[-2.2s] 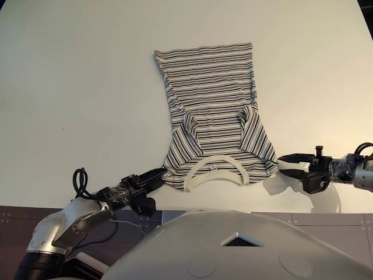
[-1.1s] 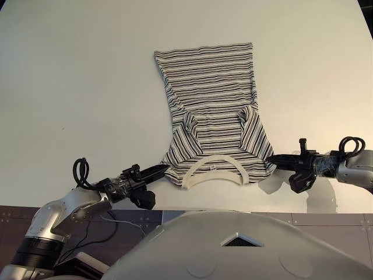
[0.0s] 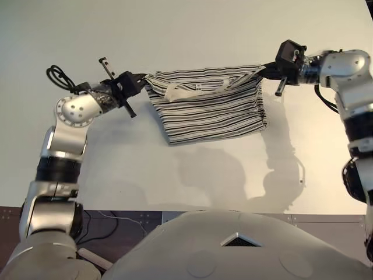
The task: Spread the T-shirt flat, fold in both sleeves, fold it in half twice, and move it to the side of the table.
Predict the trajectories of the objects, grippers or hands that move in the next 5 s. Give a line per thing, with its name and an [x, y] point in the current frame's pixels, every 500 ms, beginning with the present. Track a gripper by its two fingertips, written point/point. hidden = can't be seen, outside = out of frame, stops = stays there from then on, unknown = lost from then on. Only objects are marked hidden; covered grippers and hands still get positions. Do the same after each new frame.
striped T-shirt: [211, 104] [214, 93] [212, 89] [212, 89] [215, 106] [216, 111] [217, 117] [218, 120] [220, 123] stops
left gripper: [147, 74]/[146, 80] [165, 65]/[164, 69] [146, 61]/[150, 61] [163, 64]/[170, 74] [159, 49]/[167, 60] [165, 76]/[170, 87] [172, 104]/[173, 113] [181, 134]/[180, 146] [189, 166]/[189, 180] [190, 168]/[189, 179] [194, 162]/[193, 170]
right gripper: [259, 67]/[257, 73] [256, 65]/[255, 71] [253, 72]/[255, 76] [253, 50]/[258, 59] [256, 108]/[259, 118] [257, 111]/[259, 122] [257, 114]/[260, 125] [272, 106]/[271, 118] [290, 95]/[284, 107] [288, 106]/[284, 118] [283, 131]/[283, 142]

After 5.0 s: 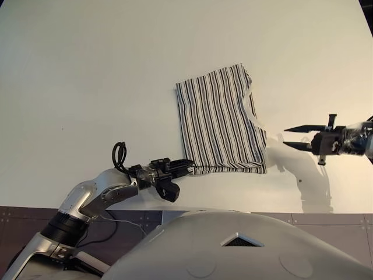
striped T-shirt: [220, 123] [220, 123] [218, 124] [220, 134] [217, 131] [214, 119] [213, 109] [276, 104] [366, 100] [357, 91] [356, 89]
left gripper: [194, 162]/[193, 170] [193, 163]/[192, 169] [190, 164]/[189, 170] [194, 171]/[192, 177] [181, 138]/[181, 144] [169, 96]/[171, 102] [165, 68]/[170, 74] [165, 54]/[171, 60] [165, 55]/[172, 61] [157, 66]/[165, 70] [154, 90]/[161, 90]
right gripper: [283, 131]/[283, 142] [266, 157]/[268, 172] [252, 153]/[255, 169] [259, 168]/[262, 175] [255, 127]/[255, 134] [239, 98]/[238, 104] [225, 103]/[224, 107] [216, 106]/[216, 109] outside [308, 73]/[314, 73] [265, 75]/[270, 75]

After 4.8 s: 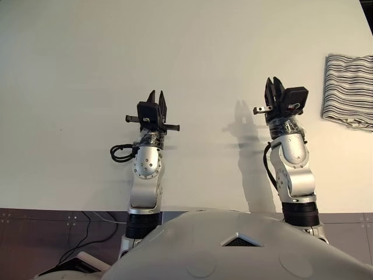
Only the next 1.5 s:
striped T-shirt: [356, 92] [355, 84] [353, 77] [352, 70]
right gripper: [269, 77]/[274, 76] [259, 72]/[264, 72] [249, 66]/[254, 67] [240, 61]/[244, 62]

